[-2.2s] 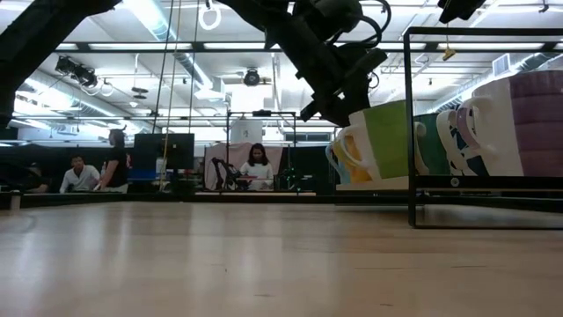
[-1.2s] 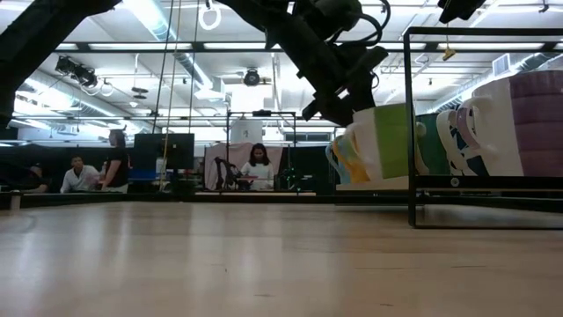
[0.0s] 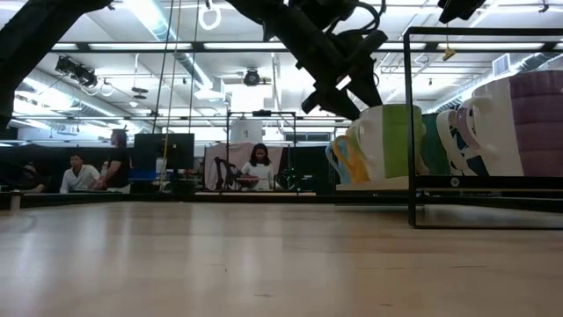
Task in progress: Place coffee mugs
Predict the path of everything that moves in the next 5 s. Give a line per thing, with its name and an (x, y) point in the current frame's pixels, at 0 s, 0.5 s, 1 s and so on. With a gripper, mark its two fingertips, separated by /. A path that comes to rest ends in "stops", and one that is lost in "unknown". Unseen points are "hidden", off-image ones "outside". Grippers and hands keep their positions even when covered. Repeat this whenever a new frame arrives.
robot's left gripper: (366, 122)/(383, 111) (353, 90)/(367, 78) (246, 38)/(246, 18) outside outside outside outside outside outside (120, 126)/(119, 125) (255, 146)/(256, 145)
robot's right gripper: (455, 2)/(448, 12) (454, 1)/(447, 11) (454, 1)/(447, 11) (453, 0)/(446, 11) outside/(446, 10) outside/(436, 2) outside/(436, 2) outside/(436, 2) outside/(436, 2) outside outside

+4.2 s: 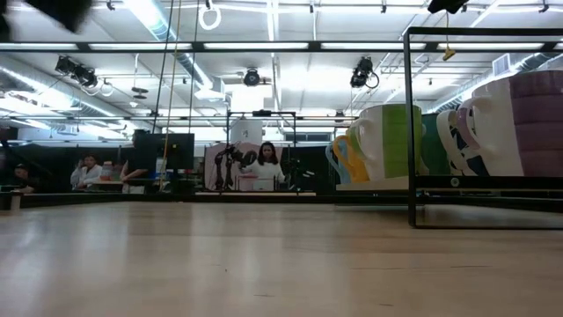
pink bubble mug: hidden hidden (268, 164) (277, 166) (281, 167) (283, 167) (283, 167) (284, 167) (284, 167) (285, 167) (300, 141)
robot's left gripper: outside (208, 131)/(208, 129) (265, 150)/(266, 149) (283, 143)/(285, 141) (295, 131)/(300, 126) (251, 50)/(251, 36) (192, 22)/(188, 3) stops
robot's right gripper: outside/(436, 1) outside outside outside outside outside (284, 21)/(282, 32) (274, 89)/(274, 95) (283, 113)/(282, 117) (286, 134)/(285, 137) (291, 139)/(291, 139)

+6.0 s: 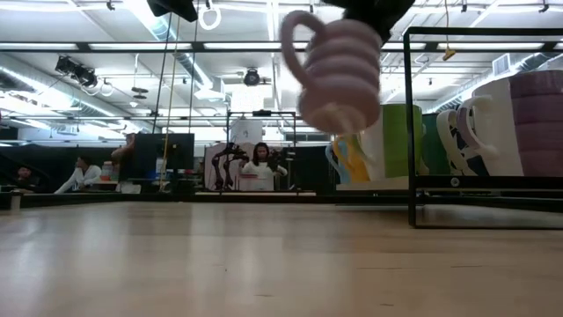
green and white mug: (390, 144) (390, 144) (390, 144) (390, 144) (388, 144) (383, 142) (381, 142) stops
pink bubble mug: (336, 74) (371, 88) (406, 103) (415, 111) (417, 119) (422, 124) stops
robot's left gripper: (193, 21)/(189, 3) (193, 21)/(189, 3) (194, 20)/(190, 2) (194, 20)/(190, 2) (194, 20)/(190, 2) (194, 20)/(190, 2) (194, 20)/(190, 2) (220, 32)/(220, 19) (252, 71)/(258, 63) (294, 112)/(303, 108) (326, 126)/(336, 121)
robot's right gripper: (323, 72)/(323, 72) (379, 57)/(379, 58) (395, 86)/(395, 86) (399, 101)/(399, 101) (399, 101)/(399, 101) (407, 104)/(405, 105) (406, 103)/(404, 104) (405, 102)/(403, 103) (406, 102)/(404, 103) (409, 102)/(404, 105) (397, 70)/(392, 75)

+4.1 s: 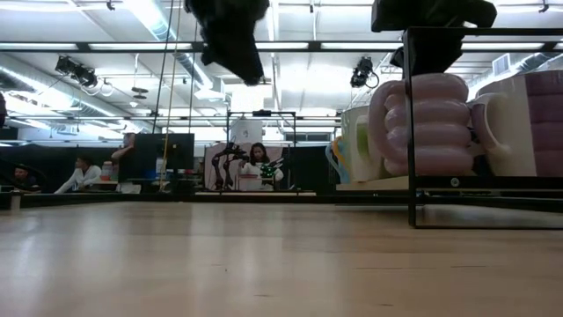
robot's left gripper: (255, 82)/(261, 76) (304, 116)/(313, 112) (329, 123)/(340, 119) (343, 113)/(354, 107) (322, 76)/(330, 69) (286, 64)/(292, 56) (285, 63)/(291, 56) (285, 63)/(291, 56) (284, 74)/(291, 67) (318, 126)/(327, 122) (339, 128)/(350, 124)
robot's right gripper: (408, 102)/(406, 103) (409, 101)/(404, 105) (396, 66)/(392, 71) (394, 58)/(391, 64) (384, 66)/(382, 71) (379, 85)/(379, 89) (397, 100)/(397, 104) (410, 103)/(409, 107) (398, 99)/(397, 104) (396, 97)/(396, 102) (394, 96)/(394, 101)

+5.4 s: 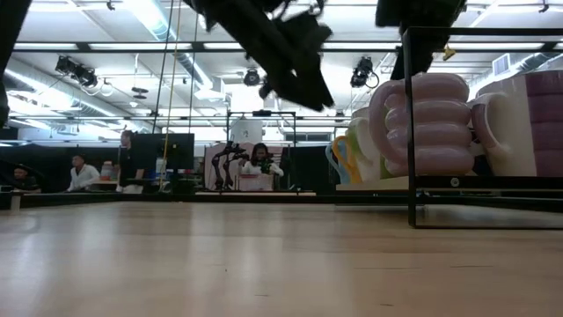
robot's left gripper: (325, 111)/(335, 106) (247, 4)/outside outside outside (161, 39)/(151, 26) (142, 52)/(133, 41) (137, 65)/(127, 55) (137, 65)/(126, 54) (137, 65)/(126, 54) (137, 66)/(126, 56) (147, 80)/(137, 71)
robot's right gripper: (393, 80)/(393, 86) (420, 13)/(418, 23) outside/(436, 3) outside/(428, 5) outside/(449, 12) (469, 14)/(460, 28) (460, 29)/(452, 42) (453, 40)/(445, 53) (449, 51)/(441, 63) (447, 60)/(439, 71) (447, 61)/(439, 71)

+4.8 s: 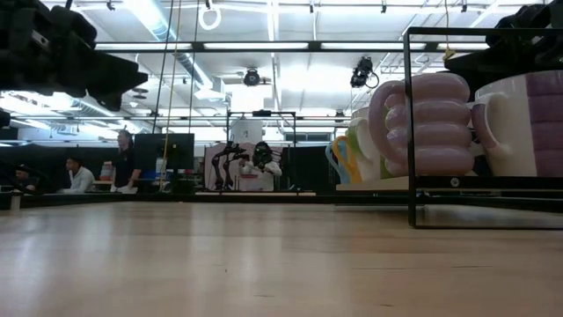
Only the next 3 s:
robot's left gripper: (146, 79)/(136, 69) (147, 82)/(137, 74) (149, 87)/(139, 80) (150, 84)/(140, 76) (149, 78)/(139, 70) (148, 71)/(139, 63) (148, 71)/(139, 63)

